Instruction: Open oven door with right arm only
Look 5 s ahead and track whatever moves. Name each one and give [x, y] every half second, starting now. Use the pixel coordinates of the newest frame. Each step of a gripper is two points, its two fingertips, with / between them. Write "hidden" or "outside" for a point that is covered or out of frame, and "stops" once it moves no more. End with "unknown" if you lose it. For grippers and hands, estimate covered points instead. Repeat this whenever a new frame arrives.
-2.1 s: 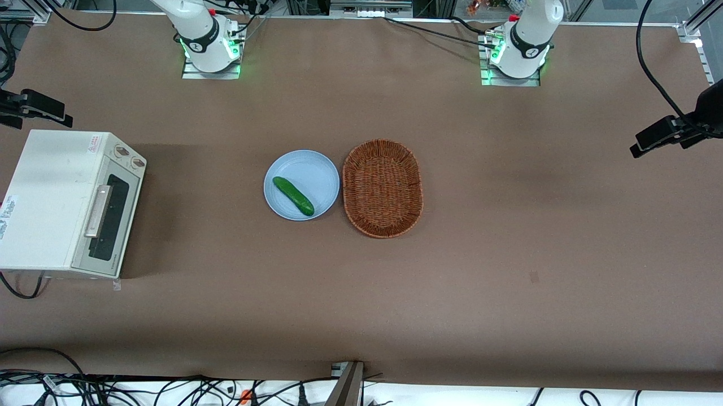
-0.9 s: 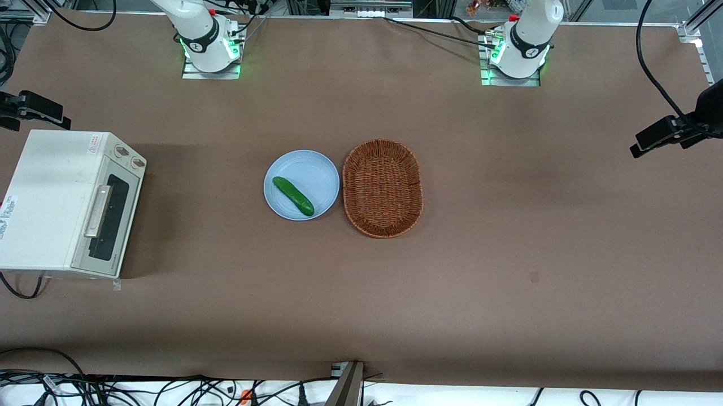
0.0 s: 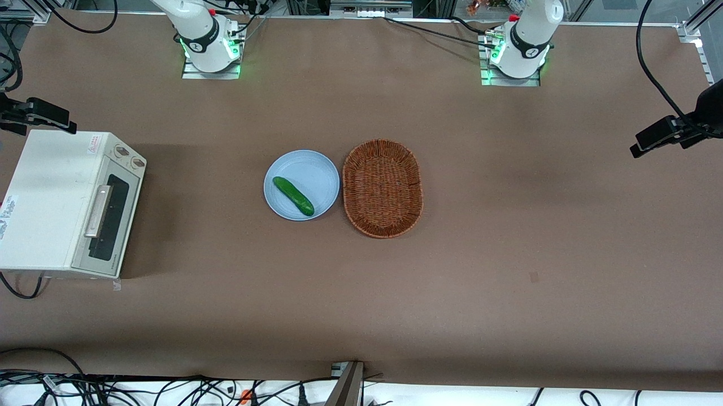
oven door with glass window: [107, 219] [107, 219] [107, 219] [107, 219] [107, 219] [107, 219] [107, 219] [110, 219] [117, 218] [124, 218] [134, 220]
gripper: [29, 132]/[74, 130] [61, 142]/[97, 140] [126, 154]/[128, 153] [138, 172]/[138, 172] [108, 174]/[109, 174] [99, 184]/[99, 184] [100, 189]/[101, 189] [103, 191]/[103, 191] [114, 193]/[114, 193] [131, 196]/[131, 196] [157, 203]/[158, 203]

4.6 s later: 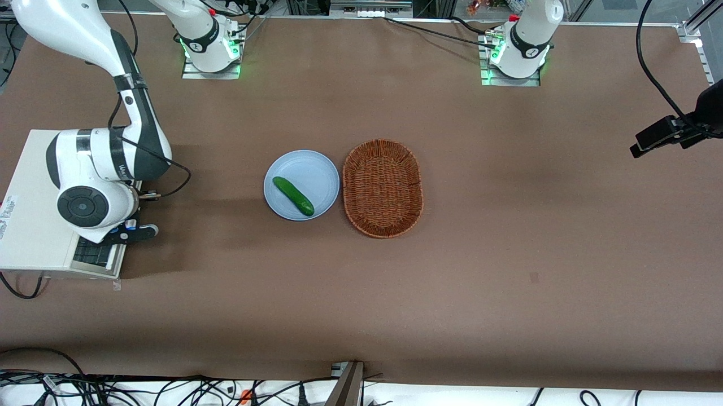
oven door with glass window: [125, 218] [136, 220] [148, 223] [152, 226] stops
gripper: [136, 197]/[136, 197] [163, 205]/[163, 205] [177, 212]/[177, 212] [188, 218]/[188, 218] [189, 218]/[189, 218] [192, 217]/[192, 217] [201, 217]/[201, 217] [160, 211]/[161, 211] [114, 166]/[118, 166] [71, 135]/[100, 133] [25, 120]/[71, 117]

